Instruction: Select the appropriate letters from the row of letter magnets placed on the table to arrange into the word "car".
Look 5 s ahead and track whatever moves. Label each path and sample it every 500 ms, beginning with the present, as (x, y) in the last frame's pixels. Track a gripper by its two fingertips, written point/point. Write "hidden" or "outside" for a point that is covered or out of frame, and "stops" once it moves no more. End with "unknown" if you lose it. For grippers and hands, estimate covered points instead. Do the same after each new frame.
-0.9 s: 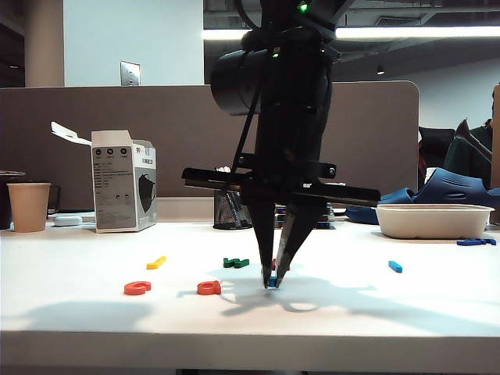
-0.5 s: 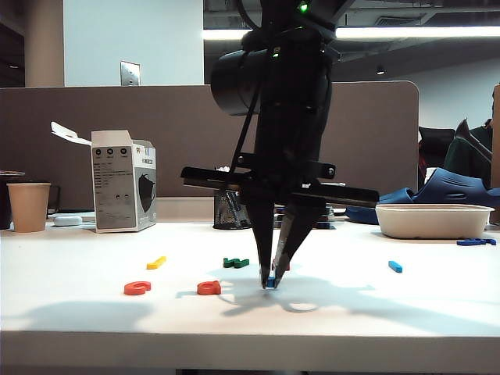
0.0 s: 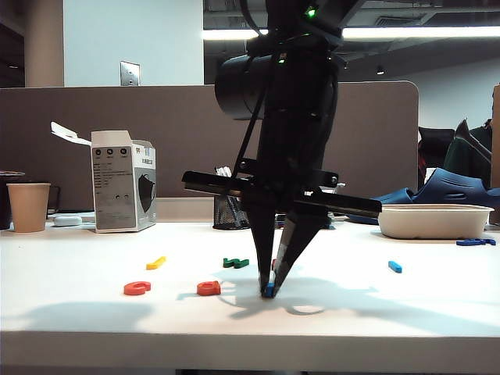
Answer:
robot's right gripper: (267, 293)/(271, 293) (262, 293)/(275, 295) (257, 292)/(277, 295) (263, 293)/(284, 296) (264, 246)/(285, 250) (321, 112)/(323, 112) outside outside outside outside outside

